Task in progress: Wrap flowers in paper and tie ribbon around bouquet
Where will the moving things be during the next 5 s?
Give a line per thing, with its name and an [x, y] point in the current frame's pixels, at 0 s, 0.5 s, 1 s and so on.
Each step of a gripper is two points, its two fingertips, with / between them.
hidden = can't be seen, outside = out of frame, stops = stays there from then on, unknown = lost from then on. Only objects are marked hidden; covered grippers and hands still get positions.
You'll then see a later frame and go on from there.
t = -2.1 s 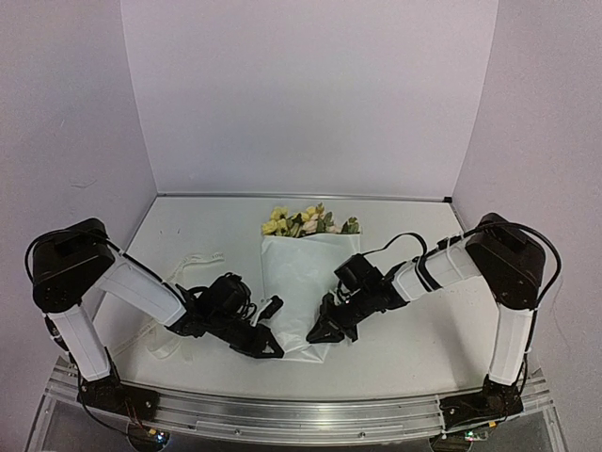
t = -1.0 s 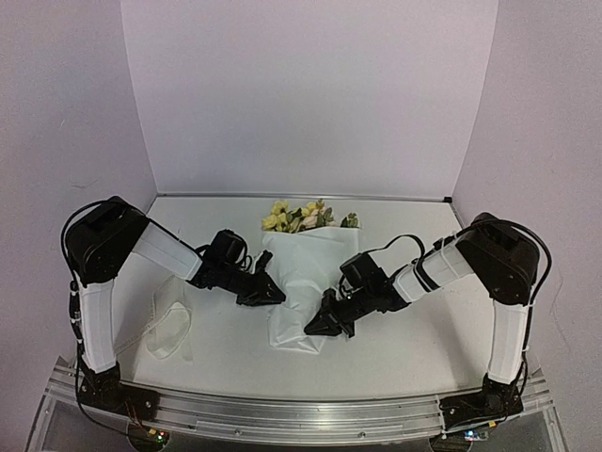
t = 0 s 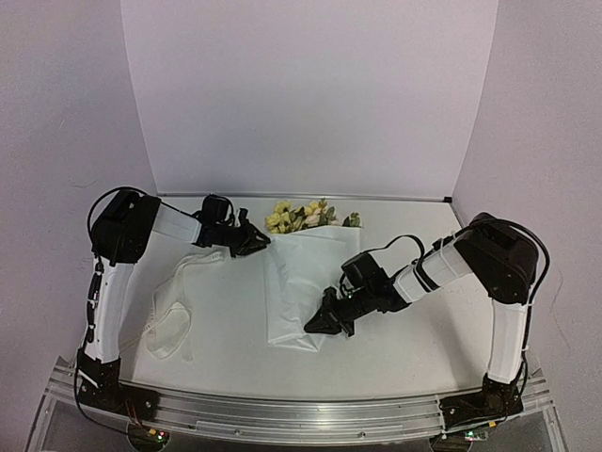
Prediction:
robot's left gripper: [266, 245]/[270, 241] [270, 235]/[274, 231] [260, 228]/[264, 223] [275, 255]/[279, 253] [297, 314]/[299, 313] [287, 332]/[289, 332] [289, 334]/[290, 334] [291, 335]/[292, 335] [292, 335]/[292, 335] [292, 335]/[292, 335] [295, 330]/[296, 329]
robot's right gripper: [308, 329]/[309, 330] [307, 326]/[309, 327] [308, 325]/[309, 327] [309, 321]/[311, 323] [310, 321]/[312, 323] [311, 321]/[312, 323] [321, 310]/[322, 312] [325, 312]/[326, 315] [321, 325]/[323, 327] [335, 326]/[337, 327] [351, 317]/[353, 319]

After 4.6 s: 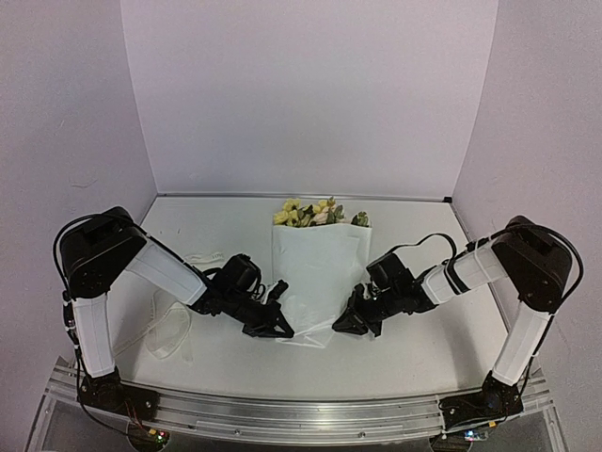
cream printed ribbon: [169, 309] [169, 309] [169, 309] [169, 309] [169, 309] [169, 309] [169, 309] [171, 307] [181, 300] [203, 296] [255, 298]
robot's left gripper: [292, 335]/[293, 335] [298, 327]/[300, 327] [306, 328]/[309, 328] [283, 281]/[293, 278] [200, 260]/[213, 253] [159, 296]/[174, 286] [162, 311]/[179, 299] [170, 311]/[183, 301] [181, 294]/[181, 293] [290, 243]/[290, 243] [388, 262]/[392, 265]
robot's right gripper: [335, 326]/[337, 327] [355, 316]/[357, 318] [367, 318]/[370, 321] [375, 321]/[387, 328] [370, 315]/[386, 321] [362, 325]/[378, 329] [361, 328]/[377, 331] [360, 326]/[375, 330] [362, 326]/[375, 329] [378, 303]/[394, 306] [432, 295]/[462, 300]

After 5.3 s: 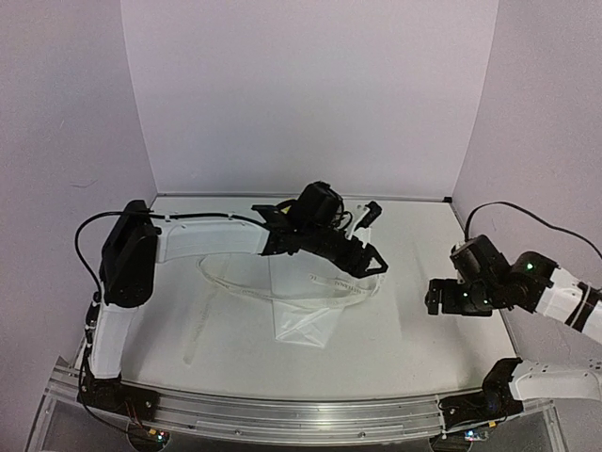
robot's left gripper: [367, 257]/[385, 267] [258, 228]/[280, 222] [180, 257]/[200, 244] [208, 232]/[224, 227] [223, 257]/[239, 254] [228, 256]/[233, 255] [232, 256]/[232, 256] [236, 252]/[236, 252] [235, 246]/[235, 246] [222, 225]/[226, 224] [227, 256]/[242, 254]
robot's right gripper: [426, 300]/[463, 302] [381, 287]/[415, 284] [365, 288]/[395, 283] [370, 287]/[399, 284] [371, 283]/[399, 282] [363, 289]/[388, 286] [354, 289]/[376, 286] [354, 289]/[373, 290] [366, 306]/[377, 305] [388, 293]/[389, 293] [395, 290]/[395, 290]

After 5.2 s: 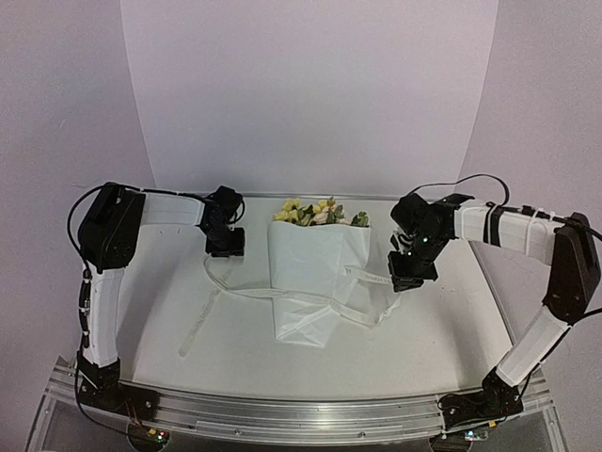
cream printed ribbon: [289, 295] [293, 295] [286, 236] [293, 267] [300, 304] [307, 342] [307, 342] [308, 342] [310, 343] [320, 340] [314, 342]
robot's left gripper: [228, 255]/[242, 254] [232, 247]/[232, 247] [144, 143]/[144, 143] [145, 238]/[145, 238] [141, 293]/[155, 269] [149, 291]/[162, 271] [157, 297]/[172, 281] [167, 302]/[180, 289] [146, 295]/[146, 295] [118, 293]/[119, 293] [111, 298]/[132, 276]
robot's right gripper: [396, 289]/[396, 289] [411, 282]/[411, 282] [461, 250]/[461, 250] [491, 271]/[492, 271] [490, 301]/[490, 301] [498, 304]/[498, 304] [498, 308]/[498, 308] [491, 306]/[491, 306] [498, 304]/[498, 304] [517, 296]/[518, 296] [494, 284]/[520, 293]

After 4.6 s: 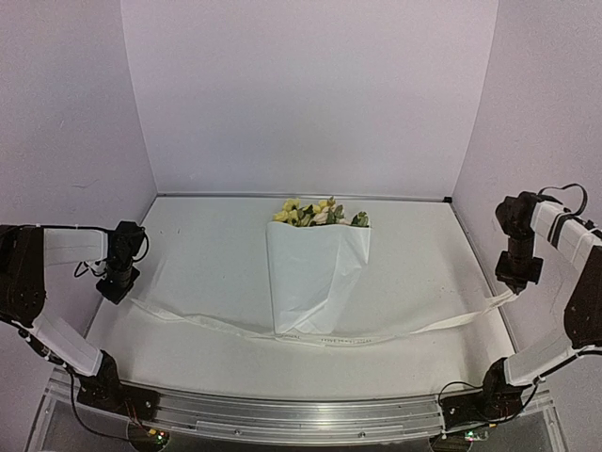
paper-wrapped flower bouquet: [314, 264] [314, 264] [314, 264] [314, 264] [314, 264] [315, 265] [314, 264] [312, 262] [311, 261] [312, 270] [312, 283]
cream printed ribbon: [322, 340] [312, 343] [312, 343] [312, 343] [312, 343] [312, 343] [312, 343] [312, 344] stops
robot's left gripper: [117, 294]/[117, 293] [112, 290]/[136, 266] [195, 260]/[220, 247] [242, 285]/[261, 278] [261, 295]/[277, 292] [273, 294]/[289, 291] [273, 293]/[290, 291] [270, 295]/[288, 293] [261, 291]/[283, 287] [245, 303]/[266, 299] [230, 309]/[250, 304]
robot's right gripper: [517, 292]/[518, 292] [487, 282]/[515, 293] [392, 282]/[425, 292] [327, 292]/[363, 298] [324, 293]/[359, 300] [326, 301]/[350, 311] [331, 304]/[336, 306] [328, 293]/[328, 294] [327, 290]/[327, 291] [334, 305]/[334, 306] [335, 317]/[335, 317]

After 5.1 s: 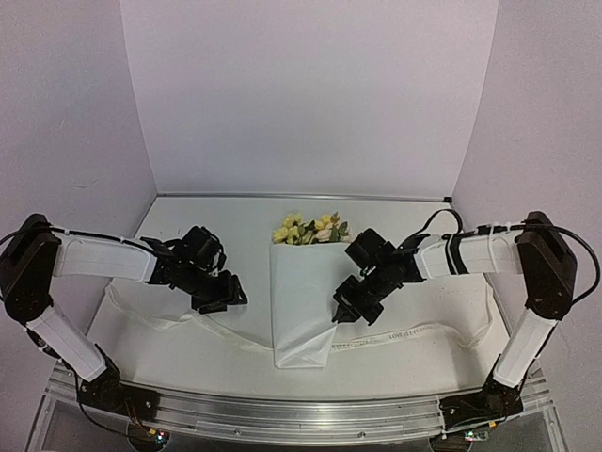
cream printed ribbon: [312, 349] [312, 349] [312, 349] [312, 349] [312, 349] [312, 349] [312, 342] [314, 326] [327, 314] [356, 305] [374, 316]
robot's left gripper: [226, 308]/[246, 301] [166, 310]/[187, 289] [124, 335]/[143, 308] [132, 323]/[143, 304] [136, 319]/[140, 314] [139, 311]/[139, 310] [139, 294]/[139, 294] [139, 268]/[139, 268] [149, 242]/[149, 242] [308, 217]/[308, 217] [358, 333]/[358, 334]
robot's right gripper: [335, 321]/[335, 321] [331, 331]/[337, 336] [336, 316]/[359, 336] [384, 323]/[413, 345] [418, 326]/[447, 349] [425, 321]/[440, 335] [435, 324]/[436, 324] [437, 304]/[437, 304] [432, 285]/[432, 285] [421, 289]/[421, 289] [411, 277]/[412, 278]

